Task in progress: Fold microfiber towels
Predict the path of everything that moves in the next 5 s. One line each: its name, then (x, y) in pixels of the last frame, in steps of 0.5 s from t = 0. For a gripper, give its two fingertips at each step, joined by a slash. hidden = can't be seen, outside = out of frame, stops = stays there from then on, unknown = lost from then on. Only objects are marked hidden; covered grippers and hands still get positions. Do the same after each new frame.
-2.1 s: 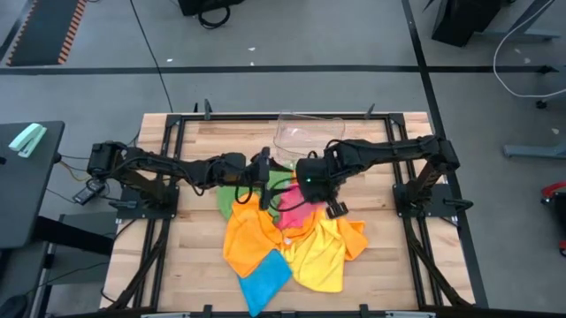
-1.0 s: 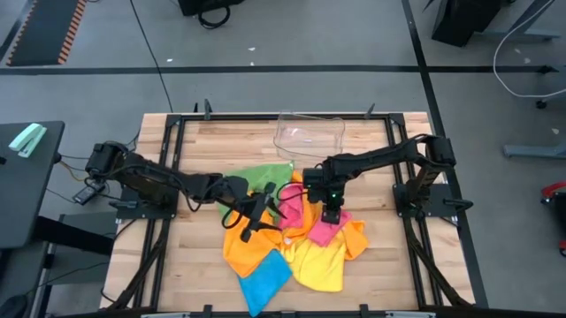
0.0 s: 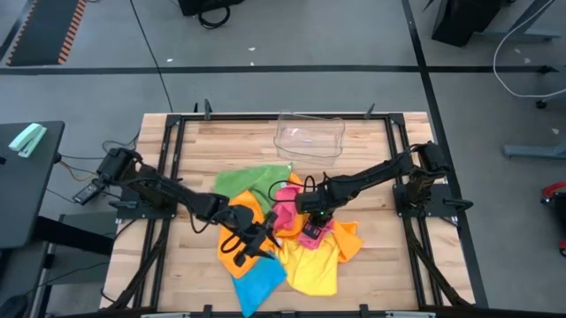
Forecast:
folded pink microfiber towel: (316, 231) (324, 221) (337, 196) (344, 180) (334, 185) (323, 189) (319, 191) (321, 190) (333, 190) (363, 190) (362, 186)
robot's left gripper: (281, 251)/(274, 260) (292, 250)/(286, 260) (293, 251)/(288, 261) (290, 250)/(285, 260) (290, 250)/(284, 260) (290, 250)/(284, 260) (289, 250)/(284, 260) (288, 250)/(283, 260) (286, 253)/(281, 263) (286, 253)/(281, 263) (291, 250)/(286, 260)
robot's right gripper: (315, 225)/(316, 224) (327, 208)/(327, 207) (340, 186)/(340, 185) (348, 167)/(348, 166) (336, 171)/(336, 170) (322, 178)/(322, 176) (320, 184)/(322, 175) (327, 184)/(329, 177) (341, 179)/(341, 179) (378, 186)/(378, 186) (367, 173)/(367, 172)

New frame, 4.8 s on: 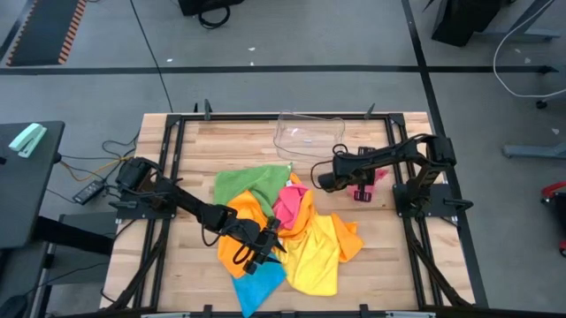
folded pink microfiber towel: (366, 184) (356, 190) (334, 193) (328, 190) (327, 190) (327, 194) (327, 205) (329, 210) (329, 200) (331, 188) (324, 176)
robot's left gripper: (286, 253)/(281, 263) (300, 238)/(296, 249) (318, 226)/(317, 235) (328, 198)/(329, 213) (329, 183)/(332, 199) (326, 190)/(328, 201) (326, 207)/(326, 214) (324, 217)/(324, 218) (327, 199)/(327, 200) (329, 190)/(330, 191) (325, 173)/(326, 174)
robot's right gripper: (373, 174)/(373, 173) (362, 183)/(362, 182) (349, 185)/(349, 184) (349, 187)/(349, 186) (341, 186)/(342, 184) (344, 195)/(344, 193) (349, 209)/(350, 207) (350, 214)/(350, 213) (351, 200)/(352, 199) (345, 191)/(346, 191) (338, 179)/(339, 178)

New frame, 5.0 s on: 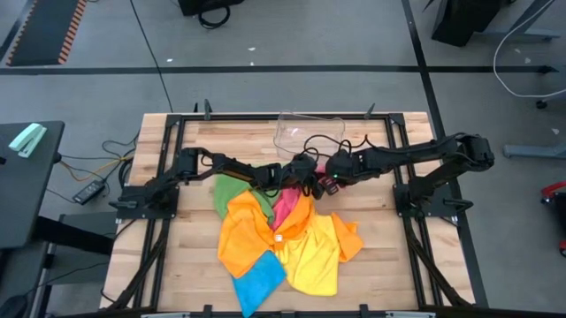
folded pink microfiber towel: (324, 176) (322, 176) (329, 190) (336, 197) (342, 199) (350, 201) (353, 199) (357, 197) (365, 201) (375, 223) (376, 241)
robot's left gripper: (325, 173)/(326, 174) (325, 174)/(326, 175) (330, 197)/(330, 199) (330, 200)/(330, 202) (338, 202)/(339, 204) (345, 202)/(346, 205) (347, 198)/(349, 201) (338, 190)/(342, 200) (338, 197)/(339, 207) (342, 225)/(340, 232) (337, 233)/(334, 239)
robot's right gripper: (338, 179)/(339, 178) (334, 173)/(335, 172) (337, 188)/(338, 187) (352, 193)/(352, 191) (358, 201)/(358, 199) (361, 199)/(361, 198) (363, 195)/(363, 195) (364, 194)/(365, 193) (379, 197)/(380, 196) (386, 223)/(387, 222) (392, 241)/(392, 240)

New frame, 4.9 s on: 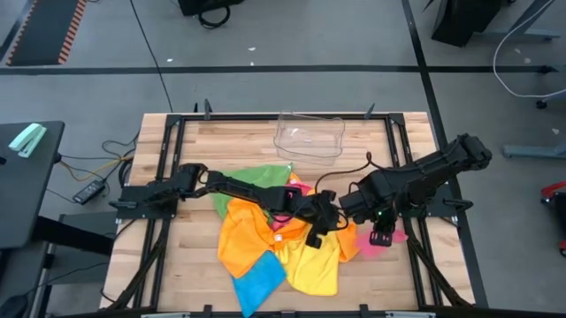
folded pink microfiber towel: (378, 240) (371, 244) (365, 247) (359, 250) (346, 232) (334, 214) (324, 200) hidden hidden hidden hidden
robot's left gripper: (340, 224)/(338, 230) (322, 258)/(319, 262) (299, 245)/(298, 247) (295, 242)/(295, 243) (292, 241)/(292, 242) (291, 241)/(291, 242) (290, 245)/(290, 246) stops
robot's right gripper: (390, 238)/(390, 238) (385, 239)/(385, 238) (384, 244)/(384, 243) (367, 245)/(367, 244) (355, 208)/(355, 207) (343, 196)/(343, 195) (327, 188)/(327, 188) (322, 193)/(322, 192) (320, 195)/(321, 195) (315, 197)/(318, 195) (312, 197)/(319, 190)

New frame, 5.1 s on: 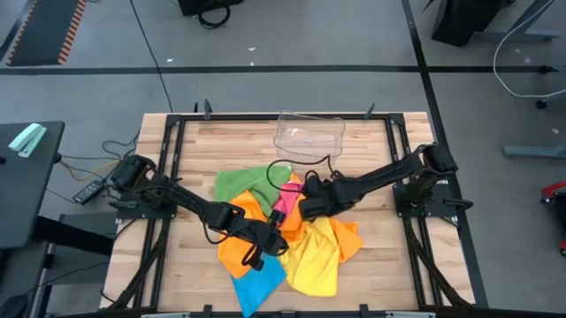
folded pink microfiber towel: hidden (317, 195) (317, 196) (317, 196) (318, 195) (324, 192) (331, 187) (336, 187) (338, 194) (340, 201) (339, 200)
robot's left gripper: (289, 247)/(288, 248) (287, 247)/(287, 248) (289, 247)/(289, 248) (288, 247)/(288, 248) (288, 246)/(287, 248) (288, 246)/(287, 248) (289, 246)/(288, 246) (302, 240)/(302, 241) (320, 206)/(321, 210) (326, 196)/(330, 205) (329, 197)/(332, 205)
robot's right gripper: (313, 196)/(319, 189) (326, 188)/(331, 181) (325, 185)/(332, 179) (318, 189)/(327, 184) (320, 188)/(324, 185) (324, 181)/(324, 181) (341, 172)/(341, 171) (340, 177)/(340, 177) (341, 187)/(342, 186) (348, 196)/(352, 192) (346, 186)/(351, 181)

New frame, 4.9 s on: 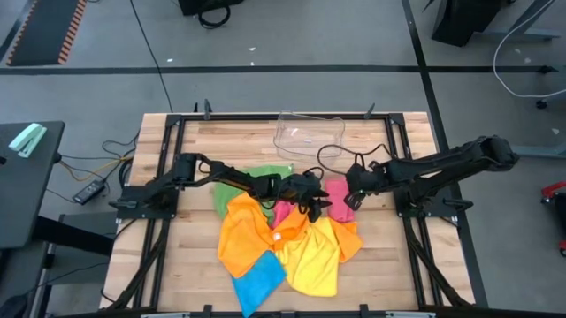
robot's left gripper: (329, 195)/(331, 203) (322, 228)/(321, 236) (320, 236)/(319, 244) (321, 232)/(320, 241) (320, 232)/(319, 241) (318, 229)/(317, 235) (327, 208)/(327, 216) (335, 194)/(335, 205) (336, 190)/(336, 201) (340, 187)/(340, 196) (341, 190)/(340, 195)
robot's right gripper: (349, 189)/(354, 183) (343, 187)/(350, 181) (338, 193)/(348, 189) (339, 192)/(344, 190) (340, 186)/(340, 186) (340, 185)/(340, 185) (342, 190)/(342, 189) (347, 190)/(347, 189) (350, 192)/(350, 192) (344, 193)/(345, 192) (342, 195)/(342, 194)

